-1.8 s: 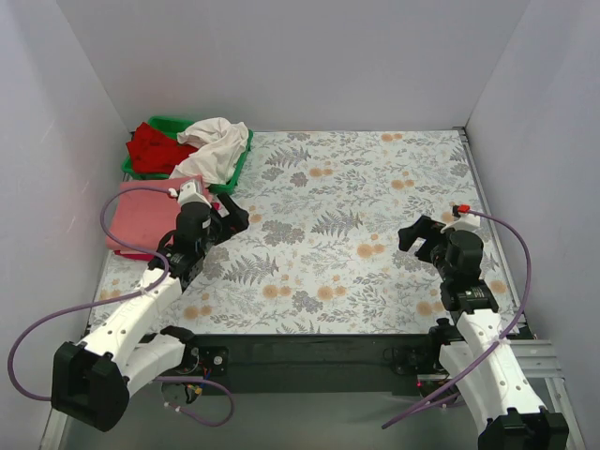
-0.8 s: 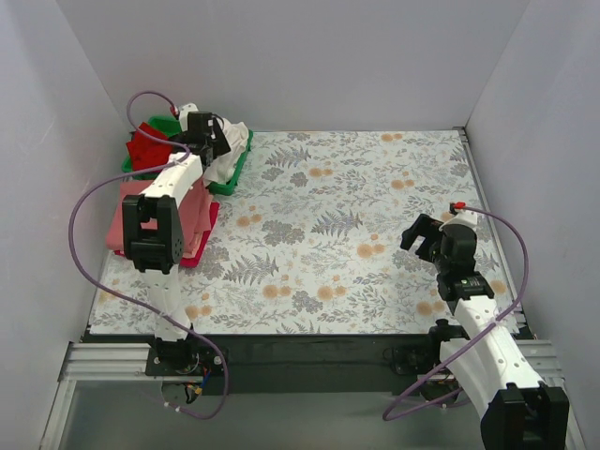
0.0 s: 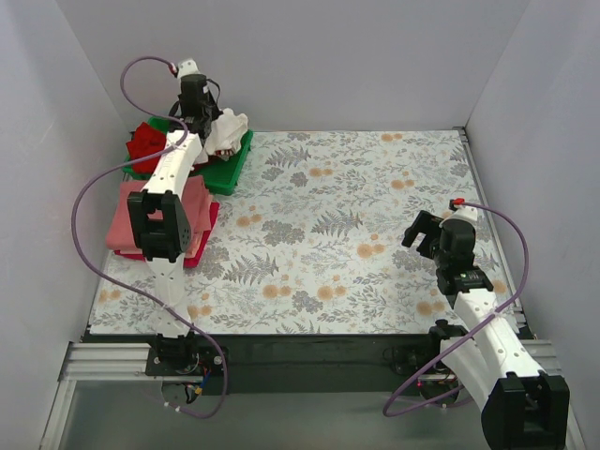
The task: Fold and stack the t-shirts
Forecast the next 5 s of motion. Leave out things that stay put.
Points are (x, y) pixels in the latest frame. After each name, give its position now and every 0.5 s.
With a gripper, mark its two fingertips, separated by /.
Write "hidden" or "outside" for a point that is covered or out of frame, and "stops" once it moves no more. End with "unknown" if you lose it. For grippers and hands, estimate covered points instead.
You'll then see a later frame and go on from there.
white Coca-Cola t-shirt: (215, 137) (272, 147) (344, 181) (334, 201) (327, 204) (326, 203) (327, 202) (338, 204) (343, 200) (336, 191) (330, 181)
crumpled red t-shirt: (165, 150) (172, 151) (177, 151) stops
robot's left gripper: (209, 107)/(211, 107) (222, 29)/(224, 29) (323, 78)/(324, 79) (292, 127)/(316, 123) (246, 192)/(275, 185) (231, 215)/(259, 203) (224, 223)/(252, 209) (235, 225)/(261, 211) (251, 222)/(273, 208) (268, 207)/(269, 206) (246, 163)/(247, 162)
robot's right gripper: (408, 230)/(437, 240) (409, 228)/(438, 238) (414, 223)/(443, 233) (414, 226)/(444, 235) (384, 234)/(412, 236) (318, 271)/(339, 255) (349, 268)/(353, 266) (412, 254)/(412, 254) (423, 256)/(423, 256) (420, 254)/(420, 254) (444, 197)/(444, 197)

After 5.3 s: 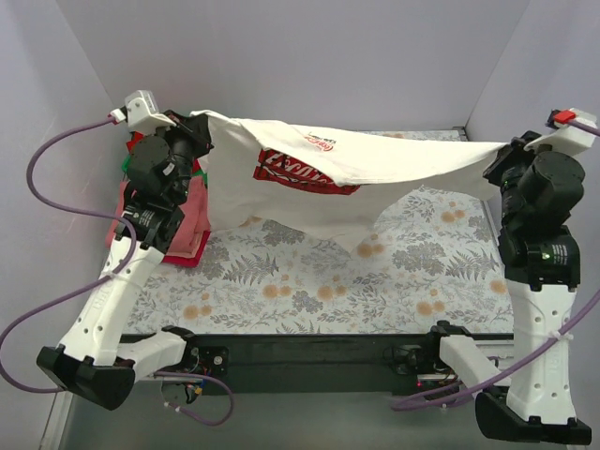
white Coca-Cola t-shirt: (328, 178) (329, 161) (332, 147) (361, 127) (338, 196) (335, 204) (335, 204) (339, 209) (339, 230) (329, 234) (327, 234)
robot's left gripper: (202, 114)/(204, 113) (187, 64)/(189, 63) (238, 50)/(240, 49) (242, 86)/(243, 85) (216, 215)/(236, 197) (262, 220)/(287, 207) (265, 232)/(291, 220) (262, 212)/(288, 199) (303, 167)/(326, 157) (309, 170)/(332, 162) (283, 189)/(310, 183)
robot's right gripper: (505, 145)/(505, 145) (537, 96)/(537, 96) (502, 66)/(502, 66) (512, 99)/(512, 99) (435, 239)/(464, 250) (411, 217)/(440, 226) (357, 179)/(383, 177) (356, 198)/(381, 197) (328, 257)/(352, 253) (318, 264)/(344, 256) (360, 241)/(388, 241)

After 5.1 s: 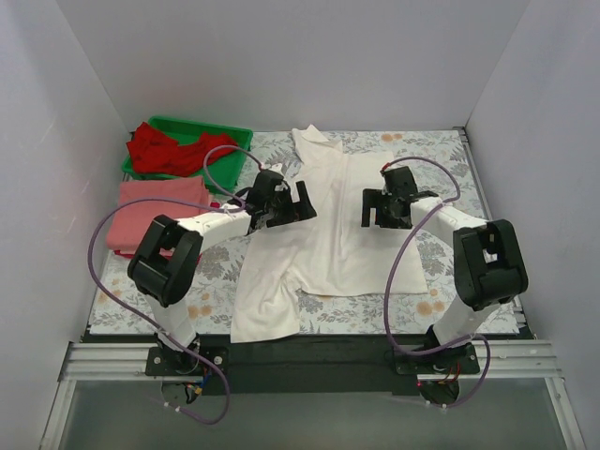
white Coca-Cola t-shirt: (327, 234) (329, 233) (332, 249) (333, 254) (333, 254) (332, 253) (334, 249) (337, 247) (338, 246) (345, 236) (349, 208)
robot's left gripper: (289, 219)/(316, 213) (274, 215)/(301, 205) (247, 229)/(274, 214) (249, 214)/(277, 201) (284, 200)/(311, 192) (269, 197)/(295, 186) (245, 192)/(269, 177) (264, 193)/(290, 182) (275, 204)/(303, 196) (278, 195)/(305, 188) (284, 162)/(309, 155)
robot's right gripper: (363, 225)/(390, 226) (374, 216)/(400, 221) (395, 234)/(422, 243) (399, 217)/(427, 226) (382, 183)/(407, 187) (384, 180)/(409, 185) (420, 180)/(444, 188) (426, 186)/(451, 194) (396, 227)/(424, 233) (403, 208)/(431, 214) (406, 172)/(433, 177)

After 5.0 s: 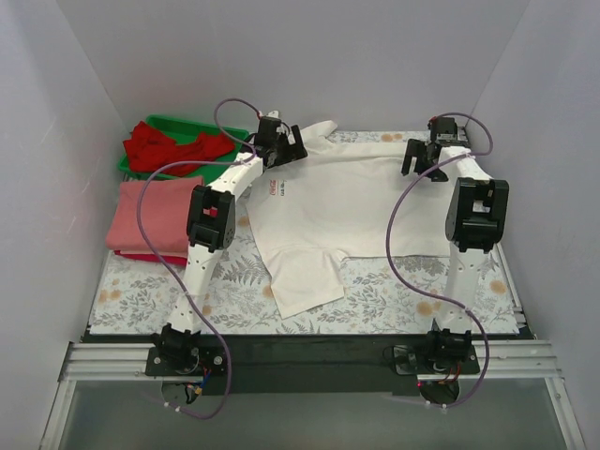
white Coca-Cola t-shirt: (349, 208) (349, 208) (349, 208) (349, 208) (349, 208) (349, 208) (347, 205) (347, 203) (347, 203) (347, 203) (351, 196)
robot's left gripper: (284, 162)/(308, 154) (295, 206)/(324, 203) (272, 300)/(306, 298) (272, 313)/(298, 311) (277, 313)/(292, 312) (289, 312)/(291, 312) (245, 268)/(247, 267) (246, 261)/(247, 260) (246, 260)/(247, 260) (245, 259)/(247, 259) (246, 225)/(248, 224)
robot's right gripper: (405, 174)/(431, 179) (427, 206)/(457, 218) (422, 234)/(450, 248) (423, 237)/(452, 250) (423, 237)/(452, 250) (423, 237)/(453, 250) (425, 244)/(453, 259) (445, 259)/(467, 282) (444, 248)/(459, 263) (447, 259)/(447, 259) (463, 225)/(463, 225)

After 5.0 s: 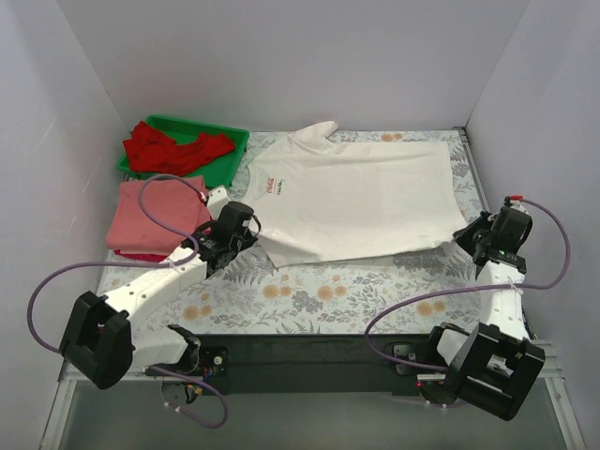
white Coca-Cola t-shirt: (350, 198) (363, 180) (355, 185) (337, 213) (347, 254) (349, 258) (355, 246) (356, 242) (357, 246) (358, 253) (359, 255)
robot's left gripper: (246, 234)/(248, 233) (228, 141)/(230, 140) (153, 71)/(156, 71) (61, 52)/(64, 52) (244, 99)/(246, 99) (270, 135)/(272, 135) (272, 120)/(273, 120) (274, 130)/(275, 130) (271, 150)/(272, 150) (279, 197)/(281, 197) (288, 222)/(290, 222)
robot's right gripper: (457, 234)/(457, 234) (511, 168)/(511, 169) (565, 132)/(566, 132) (585, 139)/(585, 139) (481, 175)/(481, 175) (445, 184)/(446, 184) (451, 163)/(451, 163) (449, 168)/(449, 168) (450, 175)/(450, 175) (456, 171)/(456, 171) (459, 171)/(459, 171)

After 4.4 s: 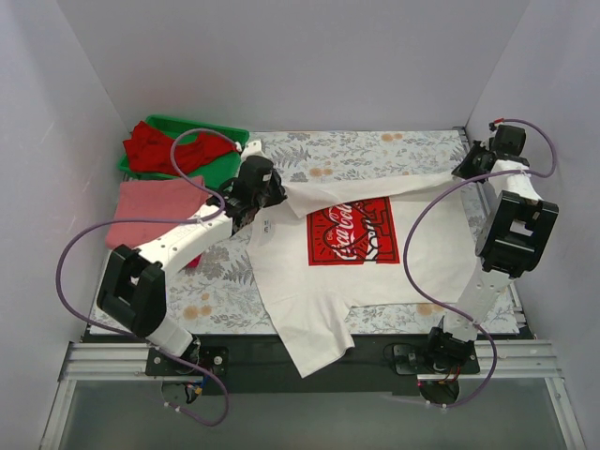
robot's left gripper: (281, 189)/(282, 188) (286, 212)/(288, 212) (284, 241)/(285, 240) (284, 257)/(286, 257) (288, 229)/(290, 228) (283, 220)/(284, 220) (282, 218)/(284, 217) (281, 221)/(282, 220) (279, 221)/(281, 220) (283, 238)/(285, 237) (287, 251)/(288, 250)
robot's right gripper: (455, 172)/(455, 172) (459, 170)/(459, 170) (461, 174)/(461, 174) (450, 177)/(476, 187) (375, 198)/(400, 196) (313, 246)/(326, 238) (301, 248)/(312, 242) (306, 242)/(306, 242) (306, 236)/(306, 236) (323, 248)/(323, 248) (335, 255)/(335, 255)

